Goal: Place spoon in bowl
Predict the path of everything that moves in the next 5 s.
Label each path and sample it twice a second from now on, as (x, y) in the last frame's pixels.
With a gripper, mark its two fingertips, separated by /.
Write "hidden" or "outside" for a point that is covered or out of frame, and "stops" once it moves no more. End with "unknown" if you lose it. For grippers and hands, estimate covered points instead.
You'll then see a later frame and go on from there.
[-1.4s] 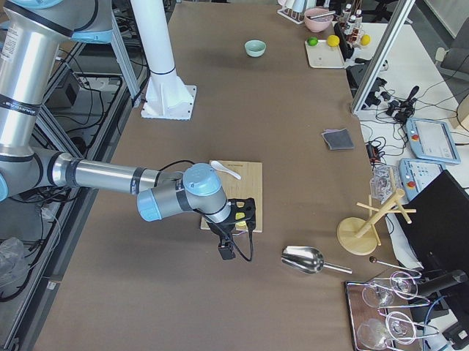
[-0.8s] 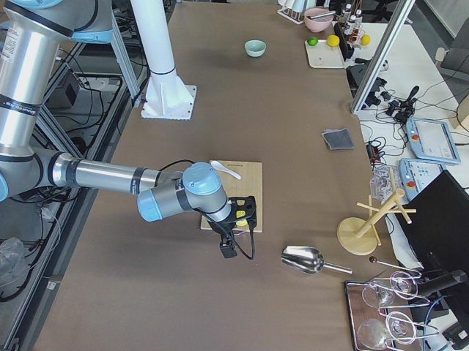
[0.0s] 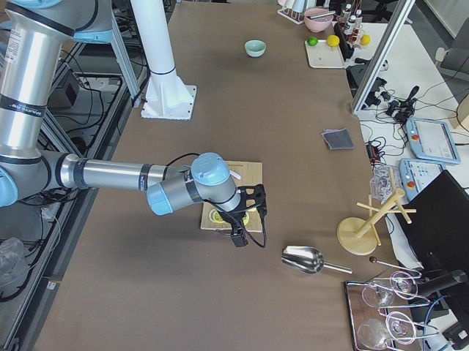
pale green bowl: (255, 48) (255, 48) (255, 48) (255, 48) (256, 49) (256, 49) (258, 59) (258, 72) (253, 84) (248, 96) (247, 99)
robot's left gripper: outside outside (272, 19)/(267, 24) (267, 37)/(262, 41) (263, 42)/(258, 46) (260, 46)/(259, 46) (263, 50)/(262, 50) (260, 73)/(259, 73) (251, 92)/(251, 92) (252, 89)/(250, 92) (273, 54)/(269, 58)
robot's right gripper: (243, 218)/(244, 243) (252, 204)/(251, 228) (255, 191)/(252, 213) (254, 188)/(251, 210) (255, 188)/(252, 209) (255, 188)/(252, 209) (255, 188)/(253, 209) (255, 188)/(253, 209) (256, 187)/(253, 209) (257, 184)/(254, 206) (252, 169)/(245, 189)

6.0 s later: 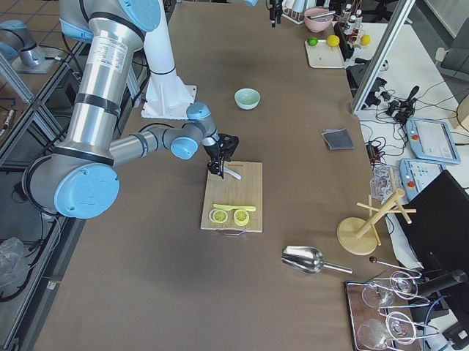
white spoon: (224, 169) (225, 170) (225, 171) (225, 170) (226, 169) (226, 168) (231, 152) (240, 123) (244, 110) (247, 106) (250, 102)
robot's right gripper: (229, 162)/(221, 176) (227, 166)/(221, 176) (228, 167)/(223, 176) (227, 170)/(223, 176) (227, 170)/(224, 176) (227, 170)/(225, 174) (230, 158)/(228, 161) (240, 123)/(237, 125) (248, 102)/(246, 104) (252, 92)/(249, 94) (260, 84)/(249, 92)

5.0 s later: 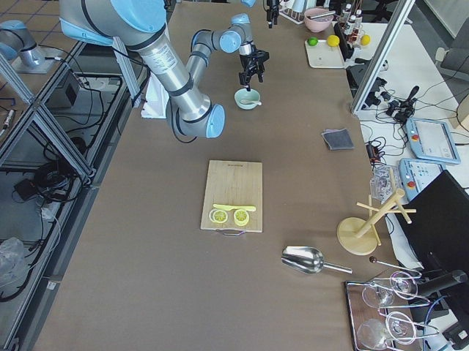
robot's left gripper: (274, 25)/(270, 28) (277, 17)/(273, 21) outside outside outside outside stops
robot's right gripper: (260, 84)/(249, 92) (266, 102)/(259, 112) (270, 138)/(271, 152) (254, 184)/(257, 206) (232, 230)/(232, 257) (231, 240)/(228, 267) (228, 242)/(225, 269) (227, 243)/(224, 270) (227, 237)/(222, 264) (224, 235)/(219, 261) (223, 235)/(217, 262)

